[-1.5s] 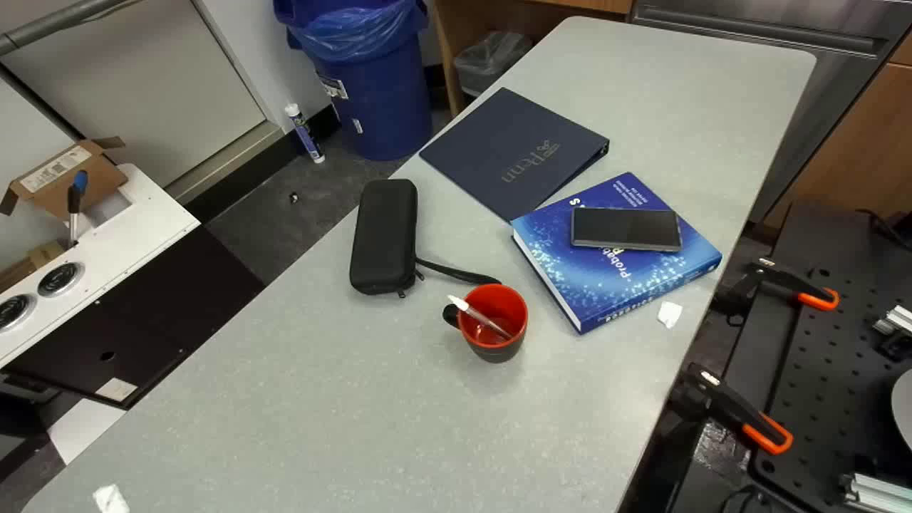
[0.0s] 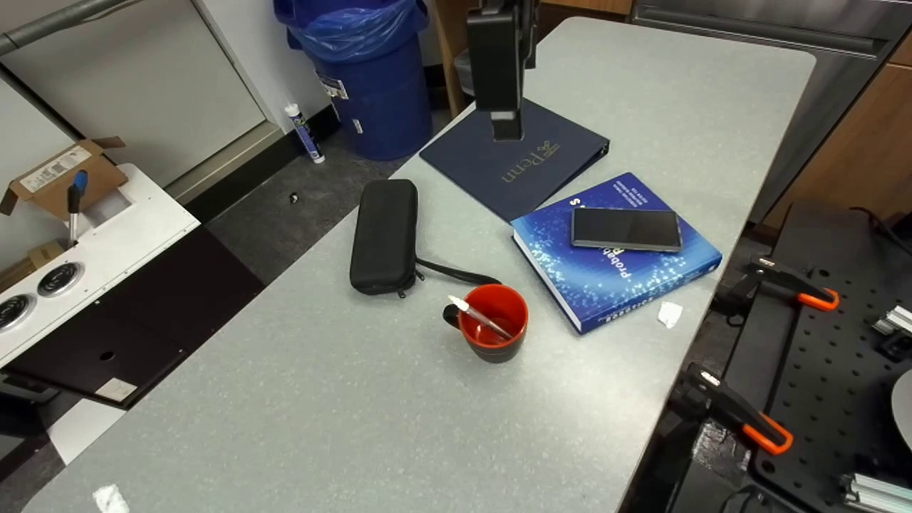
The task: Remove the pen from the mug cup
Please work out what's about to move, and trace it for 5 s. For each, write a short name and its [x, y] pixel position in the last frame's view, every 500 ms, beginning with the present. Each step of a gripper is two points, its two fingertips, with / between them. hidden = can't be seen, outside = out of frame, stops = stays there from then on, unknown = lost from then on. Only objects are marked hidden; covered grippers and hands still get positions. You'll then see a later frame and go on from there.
silver and white pen: [480, 318] [480, 318] [480, 318] [480, 318] [480, 318] [480, 318] [480, 318] [482, 312] [469, 277] [449, 280] [432, 337]
black robot gripper: [507, 138]/[506, 97] [501, 156]/[500, 114] [476, 272]/[476, 219] [461, 321]/[462, 265] [460, 325]/[461, 270] [467, 326]/[466, 273] [455, 306]/[456, 296] [453, 300]/[455, 291] [440, 256]/[442, 247] [417, 255]/[420, 247] [396, 318]/[399, 309]

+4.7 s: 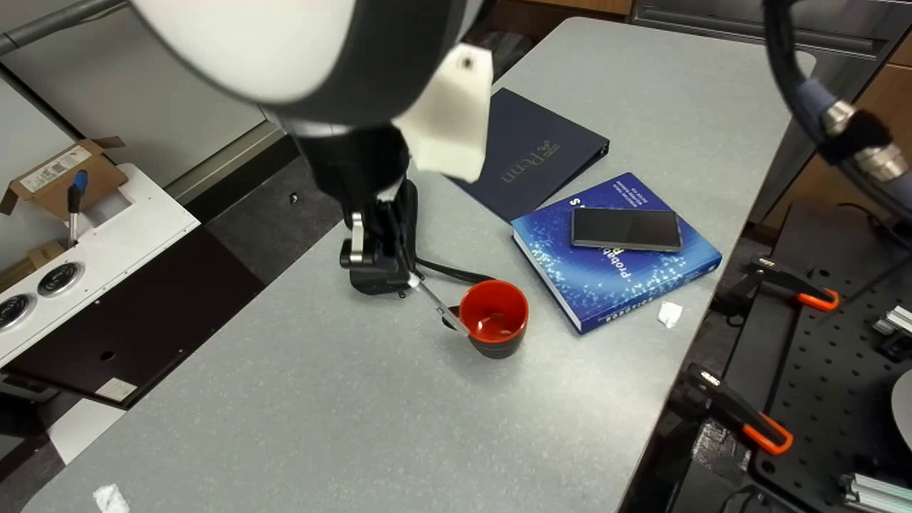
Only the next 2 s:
silver and white pen: [436, 304] [428, 358] [411, 348] stops
black robot gripper: [403, 279]/[406, 271] [389, 344]/[391, 335] [369, 343]/[372, 334] [352, 351]/[360, 316] [341, 359]/[352, 302]

